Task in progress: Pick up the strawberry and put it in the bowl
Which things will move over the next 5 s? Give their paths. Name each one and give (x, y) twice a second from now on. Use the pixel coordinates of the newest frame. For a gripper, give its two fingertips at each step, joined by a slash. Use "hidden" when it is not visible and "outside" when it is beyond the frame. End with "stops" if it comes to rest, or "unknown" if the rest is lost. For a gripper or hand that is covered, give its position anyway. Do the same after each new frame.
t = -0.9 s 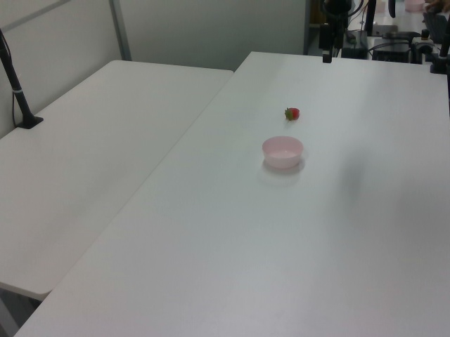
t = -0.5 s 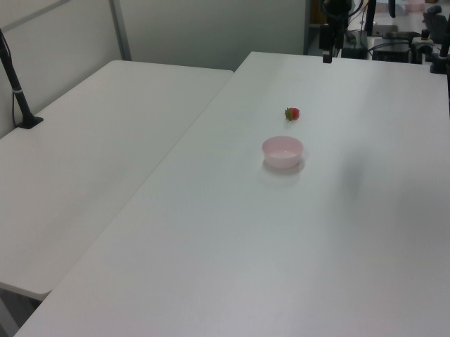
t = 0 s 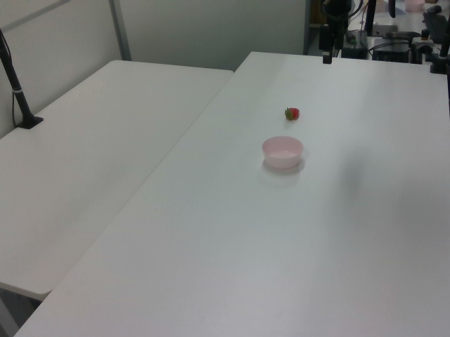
gripper: (339, 50)/(328, 64) (326, 61)/(314, 75) (316, 82)/(302, 95) (308, 98)/(293, 108) (303, 108)/(288, 115) (308, 109)/(286, 111) (311, 107)/(289, 104) (308, 113)/(288, 111) (302, 114)/(286, 113) (301, 117)/(285, 116) (299, 116)/(287, 117)

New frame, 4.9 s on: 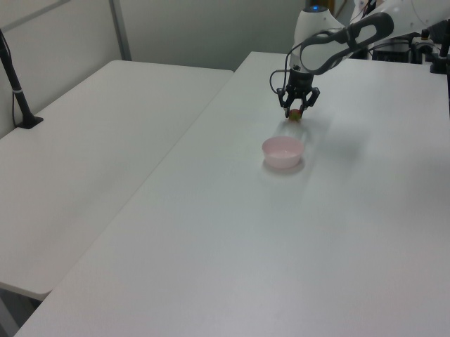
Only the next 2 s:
red strawberry: (295, 115) (286, 115) (284, 131) (288, 148) (287, 152)
gripper: (300, 117)/(288, 117) (290, 117)/(278, 119) (288, 135)/(276, 139) (293, 141)/(277, 148) (291, 125)/(271, 133)

